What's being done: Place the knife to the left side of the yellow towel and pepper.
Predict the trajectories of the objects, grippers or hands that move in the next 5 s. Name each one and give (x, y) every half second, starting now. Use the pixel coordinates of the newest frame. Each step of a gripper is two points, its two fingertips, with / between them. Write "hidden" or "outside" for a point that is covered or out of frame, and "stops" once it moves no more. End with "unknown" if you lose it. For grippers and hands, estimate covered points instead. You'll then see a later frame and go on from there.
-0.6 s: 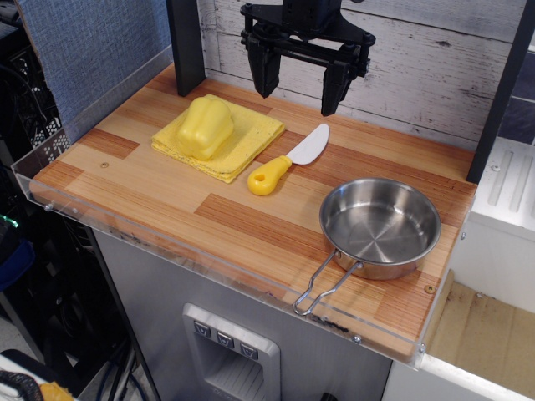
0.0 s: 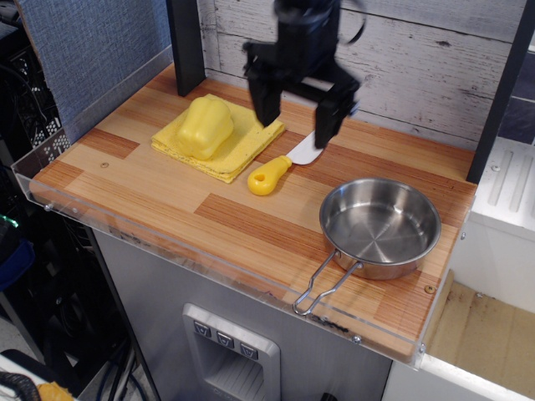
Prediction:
toy knife with yellow handle: (288, 160) (288, 160) (288, 160) (288, 160) (289, 161) (292, 161) (301, 156) (307, 123) (233, 100) (149, 86) (127, 97)
black robot gripper: (266, 126)/(321, 148) (252, 133)/(306, 152) (239, 140)/(292, 157) (244, 160)/(293, 176) (249, 173)/(292, 190) (256, 180)/(290, 195) (269, 173)/(297, 187) (269, 143)/(297, 158) (194, 120)/(223, 134) (110, 104)/(139, 116) (92, 112)/(118, 124)

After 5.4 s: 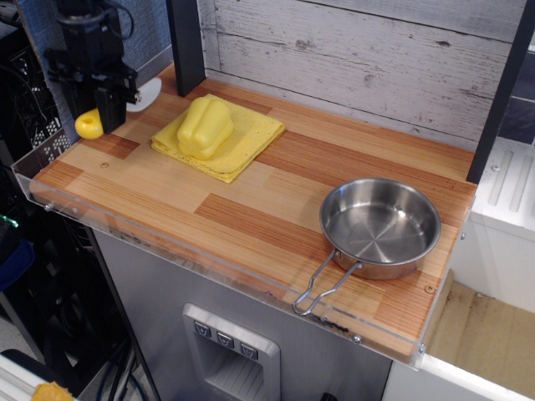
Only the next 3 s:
toy knife with yellow handle: (118, 109) (125, 128) (130, 135) stops
black robot gripper: (84, 122)/(110, 134) (91, 141)/(116, 151) (95, 150)/(128, 160) (93, 107)/(138, 125) (138, 94)/(187, 114) (195, 89)/(247, 110) (229, 86)/(283, 107)

